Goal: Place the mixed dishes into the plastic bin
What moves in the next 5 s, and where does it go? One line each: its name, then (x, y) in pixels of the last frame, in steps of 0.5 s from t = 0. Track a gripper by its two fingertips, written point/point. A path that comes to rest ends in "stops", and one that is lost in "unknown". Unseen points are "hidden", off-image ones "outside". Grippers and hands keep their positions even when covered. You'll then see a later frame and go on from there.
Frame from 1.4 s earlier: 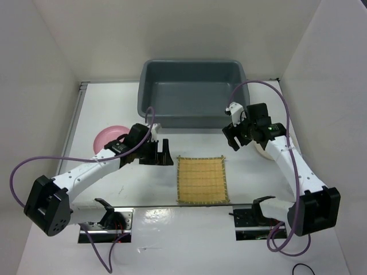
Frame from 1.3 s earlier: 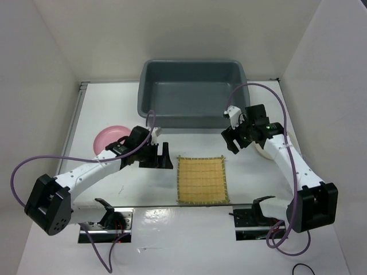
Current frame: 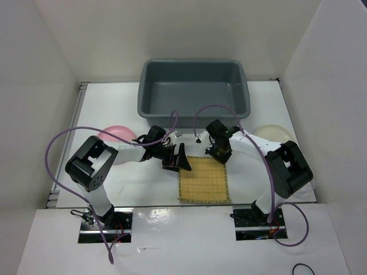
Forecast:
yellow woven bamboo mat: (204, 180) (204, 177) (205, 176) (214, 160) (223, 115) (206, 81) (207, 90) (207, 97) (207, 104) (202, 105) (202, 105)
robot's left gripper: (180, 171)/(191, 170) (183, 172)/(193, 170) (191, 174)/(193, 174) (193, 167)/(195, 167) (222, 102)/(223, 102) (189, 75)/(189, 75) (198, 91)/(198, 90) (199, 97)/(199, 96) (193, 105)/(200, 94) (172, 97)/(185, 88) (129, 83)/(148, 76)
robot's right gripper: (221, 163)/(221, 163) (222, 163)/(222, 163) (222, 161)/(222, 161) (255, 133)/(255, 133) (265, 141)/(265, 141) (272, 139)/(272, 139) (274, 138)/(274, 138) (273, 138)/(274, 138) (272, 138)/(274, 138) (269, 138)/(271, 137) (266, 139)/(269, 138)

